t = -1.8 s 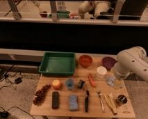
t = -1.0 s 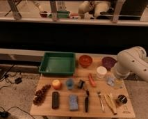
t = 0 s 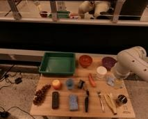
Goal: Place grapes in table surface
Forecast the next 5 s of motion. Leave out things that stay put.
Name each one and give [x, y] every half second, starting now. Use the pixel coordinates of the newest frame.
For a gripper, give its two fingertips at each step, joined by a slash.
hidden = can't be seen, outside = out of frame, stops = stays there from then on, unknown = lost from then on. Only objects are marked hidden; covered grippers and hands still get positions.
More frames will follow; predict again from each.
robot's right gripper: [116, 88]/[111, 71] [116, 88]/[111, 71] [116, 88]/[111, 71] [116, 88]/[111, 71] [116, 88]/[111, 71] [116, 88]/[111, 71] [115, 89]/[111, 72] [112, 91]/[110, 75] [105, 97]/[102, 80] [97, 102]/[91, 84] [89, 108]/[83, 89]

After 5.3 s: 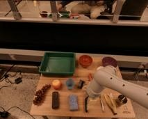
robot's right gripper: [89, 108]/[83, 89] [89, 108]/[83, 90] [80, 111]/[74, 93] [72, 112]/[67, 94] [65, 113]/[59, 95] [58, 112]/[52, 95] [56, 112]/[51, 95] [57, 113]/[51, 96] [53, 112]/[47, 96] [49, 108]/[44, 92] [45, 106]/[39, 91]

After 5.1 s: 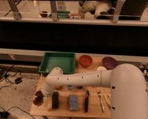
bunch of red grapes: [41, 95] [41, 95] [40, 95] [39, 96] [39, 97] [38, 96] [36, 95] [34, 94] [35, 93] [38, 94] [40, 96]
robot's right gripper: [44, 106]/[38, 90] [42, 104]/[36, 89] [39, 102]/[36, 92] [38, 97]/[37, 96] [37, 96]/[37, 95] [36, 95]/[36, 94] [33, 93]/[33, 92] [31, 91]/[31, 90] [32, 91]/[32, 90] [36, 91]/[36, 90] [37, 94]/[37, 93]

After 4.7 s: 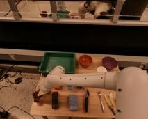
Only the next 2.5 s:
bunch of red grapes: [40, 94] [40, 97] [40, 100] stops
robot's right gripper: [37, 92]/[36, 91] [37, 96]/[37, 95] [38, 98]/[38, 98] stops

